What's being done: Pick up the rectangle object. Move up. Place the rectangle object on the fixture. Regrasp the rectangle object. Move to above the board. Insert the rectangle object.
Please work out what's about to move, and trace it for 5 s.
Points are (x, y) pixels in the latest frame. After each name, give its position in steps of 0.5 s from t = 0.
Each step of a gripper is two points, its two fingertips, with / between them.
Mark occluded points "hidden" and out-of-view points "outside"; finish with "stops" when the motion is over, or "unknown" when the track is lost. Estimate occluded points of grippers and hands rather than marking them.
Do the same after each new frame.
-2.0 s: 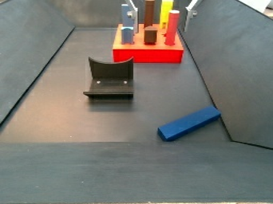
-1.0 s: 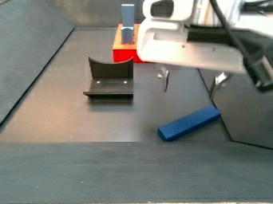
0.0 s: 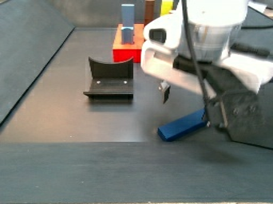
dark blue rectangular block: (189, 124) (189, 124) (186, 122) (179, 118) (181, 111) (182, 104) (185, 88) (187, 69) (178, 46) (157, 26) (139, 18)
gripper: (167, 101)/(201, 117) (165, 115)/(197, 133) (172, 120)/(187, 127) (171, 119)/(185, 126) (171, 117)/(185, 125) (173, 104)/(188, 112) (175, 90)/(192, 98) (180, 70)/(199, 78) (178, 46)/(199, 53) (150, 29)/(168, 32) (129, 22)/(145, 23)

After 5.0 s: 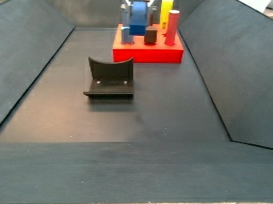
dark blue rectangular block: (139, 18) (122, 15) (116, 17) (110, 19) (110, 39) (111, 58) (110, 65) stops
gripper: (129, 22)/(145, 23) (114, 20)/(130, 21) (100, 20)/(117, 21) (101, 18)/(117, 19) (103, 39)/(118, 39) (104, 65)/(117, 64) (93, 64)/(124, 64) (89, 41)/(122, 41) (86, 17)/(120, 15) outside outside

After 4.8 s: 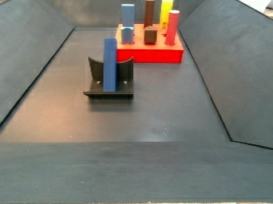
dark blue rectangular block: (110, 65) (110, 65) (110, 65) (110, 65) (110, 65) (110, 65) (110, 65) (110, 65) (113, 60) (119, 40) (123, 15)
gripper: outside outside outside outside outside outside (94, 26)/(127, 23) (96, 47)/(126, 45) (106, 52)/(119, 51) (111, 29)/(125, 29) (115, 1)/(131, 2)

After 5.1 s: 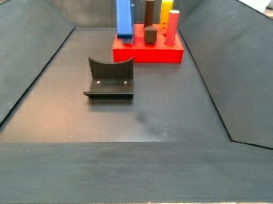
dark blue rectangular block: (124, 9) hidden hidden hidden hidden hidden hidden hidden hidden (127, 1) (126, 4)

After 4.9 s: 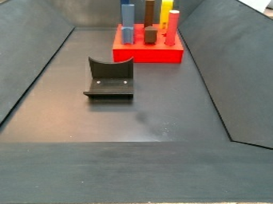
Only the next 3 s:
dark blue rectangular block: (125, 4) (126, 5) (127, 5) (127, 6) (127, 6) (127, 11) (128, 17)
gripper: outside outside outside outside outside (124, 1)/(134, 1) (124, 10)/(134, 10)

